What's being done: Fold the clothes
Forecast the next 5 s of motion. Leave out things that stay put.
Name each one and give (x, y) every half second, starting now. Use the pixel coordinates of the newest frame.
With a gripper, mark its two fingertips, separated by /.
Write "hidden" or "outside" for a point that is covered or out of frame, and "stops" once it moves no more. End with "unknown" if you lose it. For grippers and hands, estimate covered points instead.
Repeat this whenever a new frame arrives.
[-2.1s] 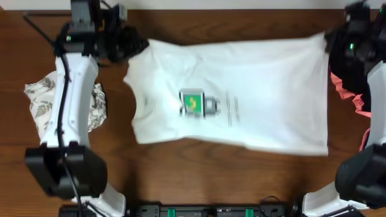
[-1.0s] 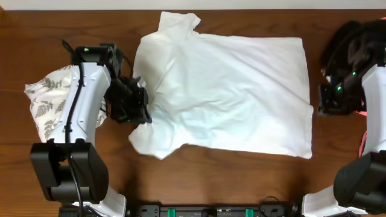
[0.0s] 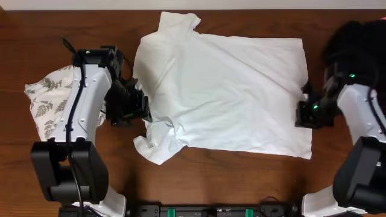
white t-shirt: (217, 90) (217, 90) (219, 89) (223, 89) (228, 90) (229, 90) (229, 90) (227, 91) stops
robot's left gripper: (133, 125)/(151, 121) (134, 129)/(151, 125) (134, 129)/(151, 125) (132, 129)/(153, 124) (139, 115)/(151, 112) (157, 121)/(166, 119) (155, 126)/(165, 123) (143, 127)/(153, 123) (136, 118)/(149, 114) (127, 125)/(141, 120) (145, 139)/(159, 136)
robot's right gripper: (296, 124)/(298, 125) (289, 137)/(293, 138) (299, 125)/(304, 127) (313, 126)/(318, 128) (316, 127)/(317, 127) stops

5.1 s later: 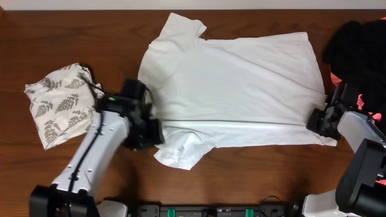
robot's left gripper: (152, 148)/(166, 145) (153, 160)/(167, 163) (151, 153)/(170, 156) (153, 157)/(171, 160) (164, 159)/(164, 159) (171, 158)/(172, 158) (184, 152)/(186, 152) (185, 158)/(187, 159) (181, 158)/(197, 160) (144, 145)/(170, 139) (149, 152)/(172, 145)

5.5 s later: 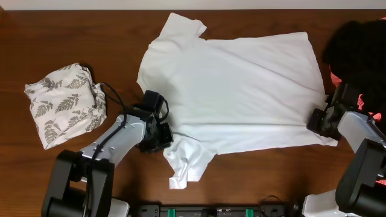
white t-shirt: (225, 93) (221, 97) (219, 99) (219, 99) (218, 99) (218, 100) (218, 99) (216, 97) (214, 95) (213, 99) (211, 100)
robot's left gripper: (164, 147)/(169, 145) (154, 146)/(155, 146) (142, 140)/(143, 139) (142, 140)/(143, 139) (142, 140)/(143, 139) (142, 140)/(143, 140) (144, 137)/(144, 137) (141, 129)/(141, 129) (136, 126)/(137, 126) (134, 133)/(135, 133) (129, 129)/(130, 129)
robot's right gripper: (316, 127)/(317, 128) (313, 132)/(316, 133) (301, 139)/(309, 144) (312, 143)/(321, 149) (316, 158)/(324, 165) (321, 158)/(321, 158) (320, 146)/(320, 146) (332, 134)/(332, 134) (332, 135)/(332, 135) (336, 137)/(336, 137) (338, 135)/(338, 135)

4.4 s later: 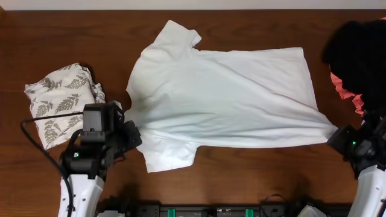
robot's left gripper: (135, 132)/(135, 132) (131, 132)/(132, 132) (130, 124)/(131, 124) (132, 115)/(133, 115) (134, 109)/(134, 108) (135, 106)/(136, 106) (136, 106)/(137, 106) (138, 104)/(139, 104) (134, 106)/(143, 101) (136, 109)/(147, 103) (137, 113)/(150, 108)
robot's right gripper: (336, 137)/(336, 137) (337, 137)/(337, 137) (335, 133)/(335, 133) (328, 128)/(328, 128) (316, 113)/(316, 113) (317, 110)/(317, 110) (312, 112)/(312, 112) (313, 108)/(313, 108) (310, 111)/(312, 112) (304, 107)/(312, 111) (275, 94)/(282, 91)

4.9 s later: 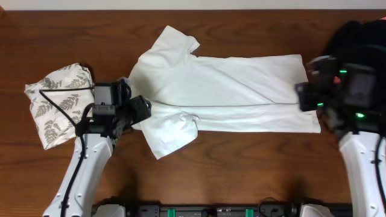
robot's left gripper: (137, 109)/(150, 104) (139, 129)/(152, 122) (142, 140)/(155, 134) (154, 136)/(155, 136) (161, 120)/(162, 119) (151, 98)/(151, 98) (141, 96)/(142, 96) (132, 100)/(145, 96) (136, 100)/(141, 98) (169, 109)/(169, 109) (182, 120)/(182, 120)
robot's right gripper: (293, 87)/(301, 86) (240, 116)/(246, 109) (242, 114)/(249, 108) (245, 113)/(250, 109) (248, 111)/(252, 108) stops

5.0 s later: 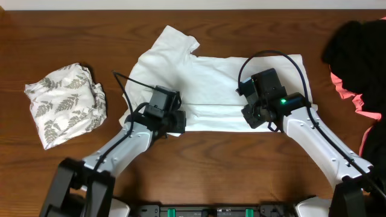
robot's left gripper: (182, 120)/(182, 120) (184, 108)/(184, 108) (179, 97)/(180, 97) (169, 100)/(169, 100) (155, 96)/(156, 96) (145, 96)/(145, 96) (144, 101)/(144, 101) (143, 103)/(143, 103) stops
robot's right gripper: (248, 112)/(253, 109) (249, 115)/(254, 112) (249, 115)/(254, 112) (249, 115)/(254, 112) (249, 116)/(254, 113) (249, 117)/(255, 114) (242, 119)/(250, 113) (224, 134)/(229, 126) (207, 136)/(212, 127) (205, 128)/(211, 120) (211, 117)/(221, 110)

